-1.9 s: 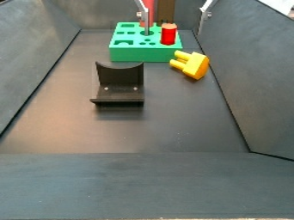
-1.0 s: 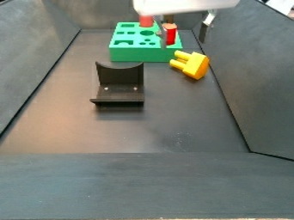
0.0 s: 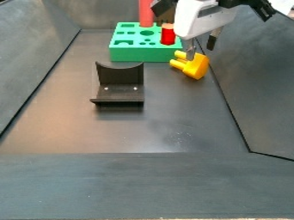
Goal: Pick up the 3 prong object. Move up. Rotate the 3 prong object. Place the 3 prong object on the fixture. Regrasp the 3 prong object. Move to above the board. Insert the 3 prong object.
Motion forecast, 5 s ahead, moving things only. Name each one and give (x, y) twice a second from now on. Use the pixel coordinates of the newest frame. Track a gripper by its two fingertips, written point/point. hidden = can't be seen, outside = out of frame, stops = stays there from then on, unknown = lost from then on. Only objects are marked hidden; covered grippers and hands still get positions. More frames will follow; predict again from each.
yellow three-prong object: (192, 65) (192, 65) (192, 65) (192, 65) (192, 65) (192, 66) (193, 60) (193, 53) (188, 52) (188, 56) (190, 58)
gripper: (190, 59)/(207, 50) (189, 65)/(204, 56) (186, 72)/(200, 61) (186, 78)/(200, 66) (191, 75)/(197, 69) (190, 75)/(196, 70) (190, 73)/(196, 67) (193, 61)/(199, 56) (185, 63)/(193, 57) (185, 71)/(193, 65) (182, 71)/(195, 66)

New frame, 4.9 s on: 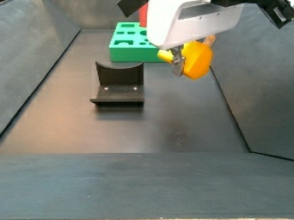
yellow three-prong object: (190, 58) (193, 59) (193, 59) (193, 60) (194, 61) (196, 63) (199, 63) (202, 65) (200, 67) (198, 68) (195, 67)
gripper: (183, 71)/(194, 66) (181, 70)/(197, 68) (180, 68)/(198, 69) (180, 67)/(198, 71) (182, 66)/(197, 72) (184, 65)/(195, 73) (186, 64)/(192, 73) (189, 64)/(189, 73) (192, 65)/(186, 73) (194, 66)/(183, 71) (196, 67)/(181, 70)

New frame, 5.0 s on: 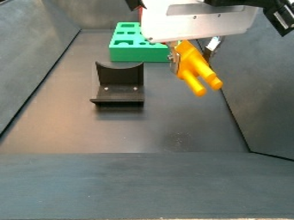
yellow three-prong object: (195, 67) (193, 66) (189, 79) (186, 95) (185, 102) stops
gripper: (196, 67)/(181, 70) (197, 69)/(180, 69) (196, 78)/(180, 78) (192, 96)/(177, 96) (190, 102)/(175, 102) (190, 102)/(175, 102) (199, 98)/(166, 98) (205, 79)/(168, 78) (209, 64)/(172, 66) (204, 64)/(174, 73) (199, 61)/(180, 76)

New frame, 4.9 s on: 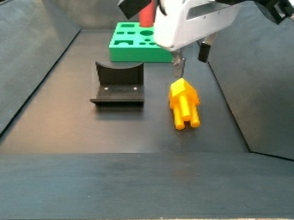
gripper: (200, 62)/(178, 75) (194, 60)/(185, 78) (188, 59)/(192, 79) (182, 59)/(199, 79) (177, 60)/(205, 77) (173, 62)/(208, 75) (171, 65)/(210, 72) (170, 67)/(209, 69) (170, 80)/(206, 81) (168, 96)/(202, 97) (176, 104)/(190, 105)

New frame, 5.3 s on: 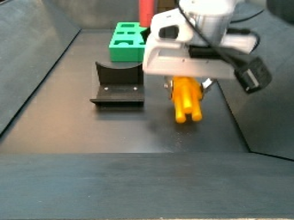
yellow three-prong object: (187, 95) (190, 76) (195, 52) (196, 27) (176, 20) (156, 13) (137, 10) (123, 19) (116, 24) (118, 39) (119, 66)
gripper: (177, 98)/(192, 98) (178, 82)/(195, 83) (182, 61)/(200, 62) (186, 35)/(206, 36) (165, 23)/(184, 26) (145, 18)/(163, 21) (129, 17)/(147, 19) (115, 21)/(133, 23) (109, 20)/(126, 21) (111, 37)/(127, 37) (111, 65)/(126, 65)

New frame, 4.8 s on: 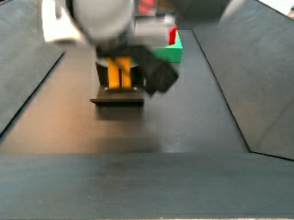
yellow three-prong object: (119, 62) (118, 71) (118, 75) stops
gripper: (112, 53)/(127, 53) (111, 67)/(125, 67) (105, 68)/(132, 67) (99, 51)/(133, 50) (95, 27)/(133, 25) (97, 6)/(135, 3) (97, 8)/(134, 4) (96, 10)/(135, 5) (96, 9)/(136, 6) (96, 7)/(137, 5) (96, 6)/(137, 4)

